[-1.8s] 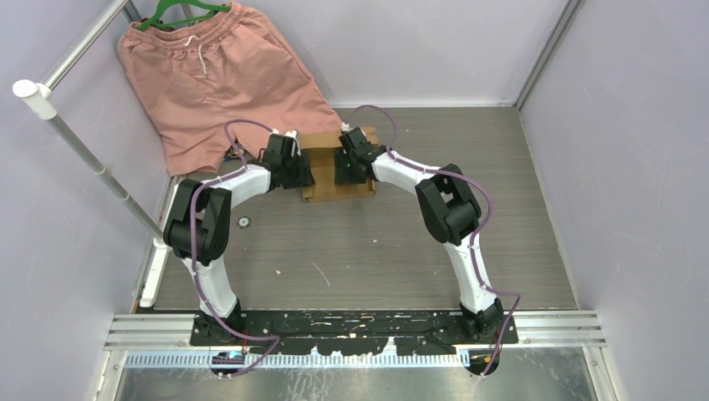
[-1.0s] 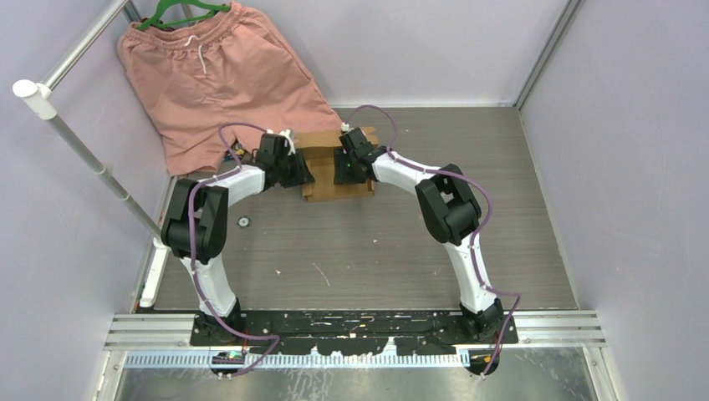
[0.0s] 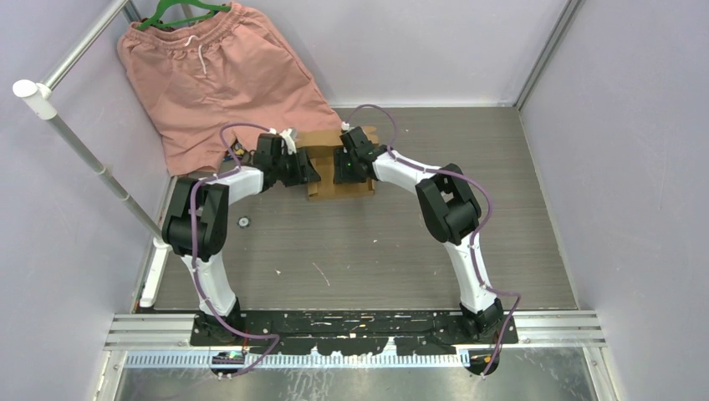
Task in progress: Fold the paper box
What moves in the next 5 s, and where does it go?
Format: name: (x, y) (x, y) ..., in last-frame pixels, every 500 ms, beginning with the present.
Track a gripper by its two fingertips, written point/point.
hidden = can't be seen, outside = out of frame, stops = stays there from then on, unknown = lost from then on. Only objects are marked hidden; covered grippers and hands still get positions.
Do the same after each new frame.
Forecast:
robot's left gripper: (309, 181)/(320, 178) (310, 180)/(318, 177) (310, 180)/(317, 177) (309, 177)/(316, 175) (308, 178)/(312, 177) (303, 178)/(308, 178) (297, 178)/(306, 179) (297, 177)/(305, 177) (298, 176)/(303, 176) (299, 176)/(300, 176) (291, 176)/(298, 176)

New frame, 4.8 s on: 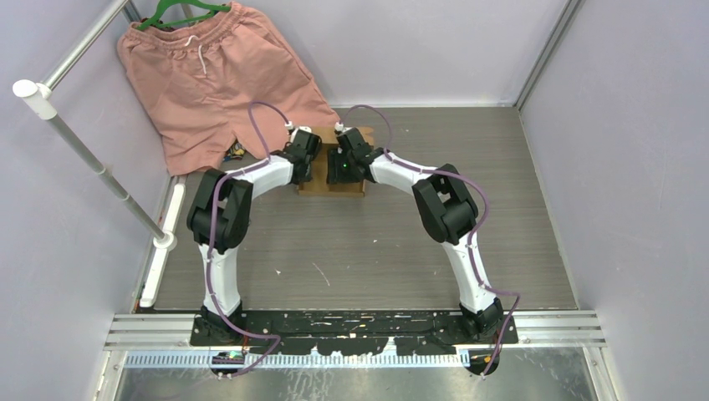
brown cardboard box: (333, 162) (332, 162) (330, 163) (330, 163) (330, 163) (333, 166) (341, 175) stops
robot's left gripper: (291, 175)/(299, 176) (293, 176)/(295, 176) (282, 175)/(296, 176) (280, 175)/(297, 176) (287, 169)/(304, 169) (283, 174)/(299, 173) (283, 173)/(298, 172) (281, 168)/(297, 166) (288, 168)/(290, 168) (280, 181)/(292, 178) (295, 147)/(306, 144)
robot's right gripper: (329, 185)/(341, 183) (328, 185)/(340, 184) (328, 185)/(341, 184) (328, 186)/(341, 184) (329, 186)/(342, 185) (332, 190)/(346, 188) (339, 207)/(362, 202) (335, 189)/(359, 184) (378, 115)/(387, 118) (379, 136)/(392, 141) (390, 158)/(403, 159)

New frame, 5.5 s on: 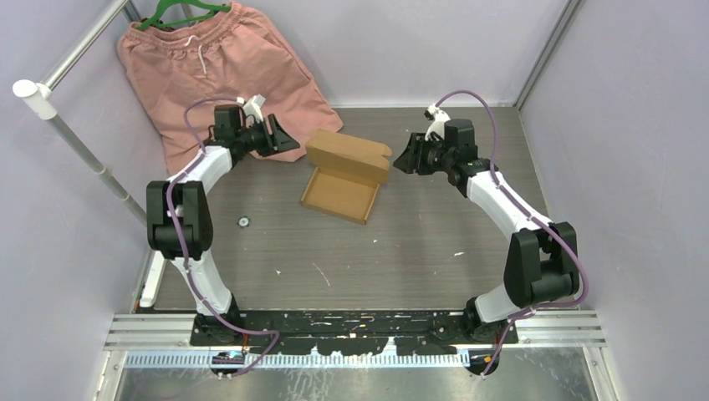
small round dark-rimmed disc: (244, 222) (244, 222) (244, 222) (244, 222) (244, 222) (244, 222) (243, 222) (242, 223) (246, 222) (261, 219) (298, 211)
robot's left gripper: (290, 148)/(299, 144) (282, 163)/(292, 159) (257, 178)/(285, 167) (228, 215)/(256, 200) (228, 234)/(253, 222) (232, 233)/(257, 221) (229, 230)/(250, 218) (233, 227)/(248, 219) (238, 223)/(249, 217) (246, 221)/(256, 216) (258, 203)/(275, 197)
robot's right gripper: (394, 164)/(405, 163) (388, 176)/(401, 176) (339, 222)/(368, 211) (321, 212)/(348, 201) (342, 226)/(369, 214) (349, 235)/(375, 222) (348, 236)/(374, 224) (347, 236)/(373, 224) (347, 235)/(372, 223) (347, 233)/(373, 221) (353, 230)/(379, 219)

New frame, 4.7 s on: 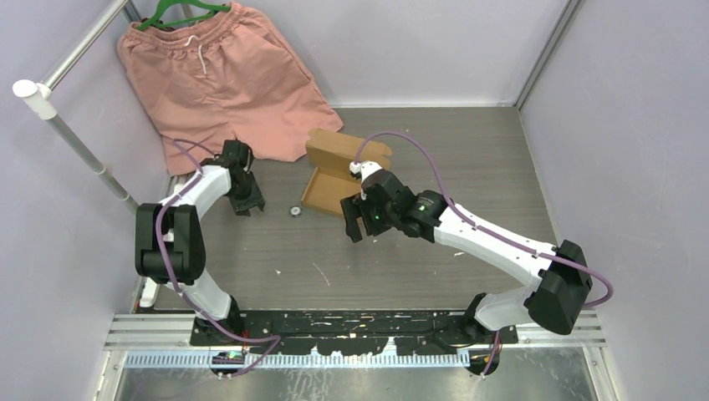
robot's left gripper: (250, 214)/(260, 209) (268, 204)/(286, 198) (288, 209)/(310, 208) (291, 208)/(313, 208) (292, 209)/(313, 209) (295, 213)/(310, 213) (298, 214)/(306, 214) (287, 216)/(307, 216) (288, 206)/(308, 205) (291, 203)/(307, 202) (293, 203)/(305, 203)
robot's right gripper: (348, 232)/(373, 219) (356, 226)/(383, 215) (360, 234)/(386, 224) stops

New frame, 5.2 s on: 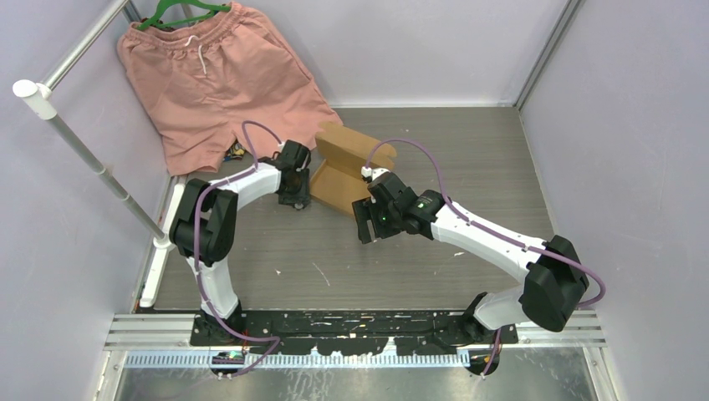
small round dark-rimmed disc: (299, 206) (299, 206) (299, 206) (299, 206) (299, 206) (298, 207) (297, 207) (303, 193) (328, 182) (335, 192) (335, 192)
robot's left gripper: (293, 204)/(305, 203) (290, 201)/(303, 200) (286, 205)/(306, 204) (288, 208)/(306, 207) (293, 204)/(306, 204) (294, 204)/(305, 204) (291, 207)/(302, 207) (297, 186)/(308, 186) (321, 181)/(337, 181) (318, 175)/(338, 175) (296, 145)/(314, 143)
robot's right gripper: (360, 236)/(386, 228) (360, 236)/(386, 228) (360, 236)/(386, 228) (360, 236)/(385, 228) (360, 237)/(385, 229) (360, 237)/(385, 229) (360, 237)/(385, 229) (360, 237)/(386, 229) (368, 230)/(394, 223) (386, 211)/(413, 208) (388, 177)/(410, 173)

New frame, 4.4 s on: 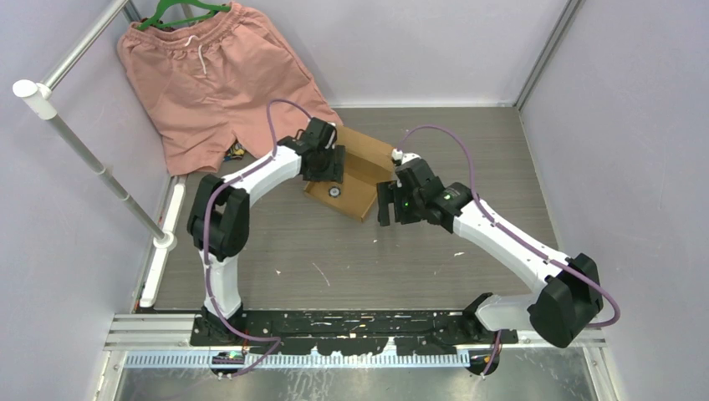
small round dark-rimmed disc: (335, 192) (335, 192) (335, 192) (335, 192) (335, 192) (335, 192) (336, 193) (340, 195) (344, 199) (348, 202) (349, 205)
robot's left gripper: (319, 179)/(340, 180) (294, 149)/(312, 146) (300, 138)/(314, 135) (306, 133)/(315, 131) (313, 130)/(319, 129) (318, 136)/(322, 136) (319, 138)/(322, 137) (320, 144)/(324, 144) (323, 144)/(327, 144) (325, 152)/(331, 153) (321, 154)/(328, 155)
robot's right gripper: (380, 217)/(409, 213) (391, 177)/(413, 174) (390, 168)/(412, 163) (388, 167)/(404, 163) (385, 166)/(397, 163) (384, 166)/(394, 163) (386, 166)/(392, 164) (389, 163)/(395, 161) (395, 157)/(398, 156) stops

